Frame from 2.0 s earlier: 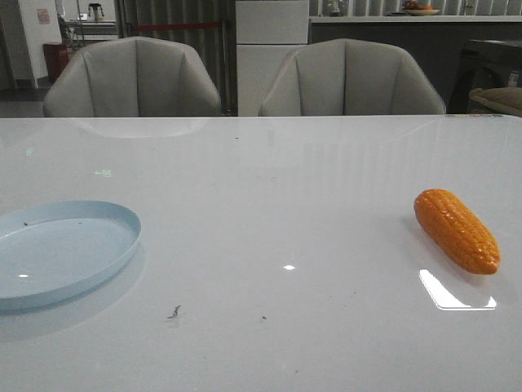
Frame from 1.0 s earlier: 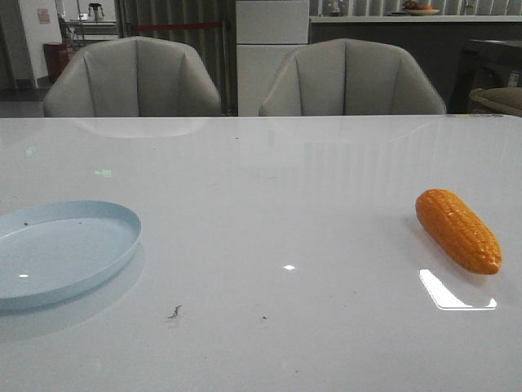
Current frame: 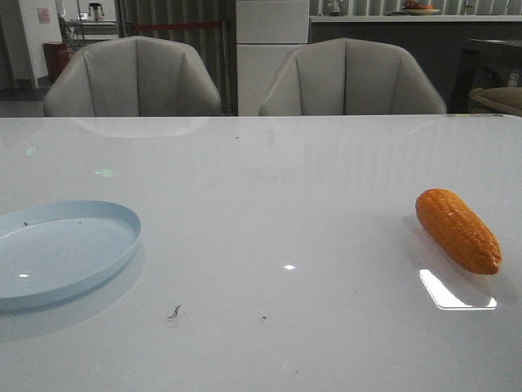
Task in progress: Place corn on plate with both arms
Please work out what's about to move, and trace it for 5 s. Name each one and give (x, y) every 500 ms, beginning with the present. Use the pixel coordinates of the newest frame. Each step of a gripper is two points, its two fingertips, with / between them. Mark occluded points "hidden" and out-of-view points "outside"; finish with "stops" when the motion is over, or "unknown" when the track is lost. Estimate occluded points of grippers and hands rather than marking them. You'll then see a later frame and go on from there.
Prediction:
light blue plate: (47, 253) (47, 253) (47, 253) (48, 253) (50, 253) (66, 223) (119, 202) (210, 221) (264, 235) (264, 240) (264, 240)
robot's left gripper: outside outside outside outside outside outside (49, 142)/(60, 139) (172, 152)/(182, 150) (187, 238)/(198, 237) (174, 193)/(207, 190) outside

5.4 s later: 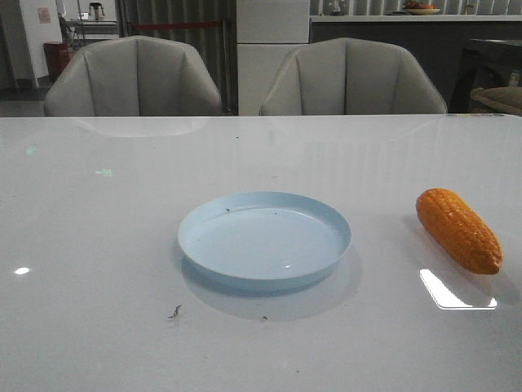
orange corn cob: (458, 231) (458, 231) (458, 231) (408, 173) (356, 113) (280, 184) (262, 218) (263, 227) (263, 232) stops
robot's right gripper: outside outside (449, 190)/(499, 193) (437, 239)/(482, 244) (356, 120)/(394, 125) (233, 203)/(273, 200) (232, 242)/(272, 237) (237, 247)/(281, 239) (213, 168)/(265, 165) outside outside

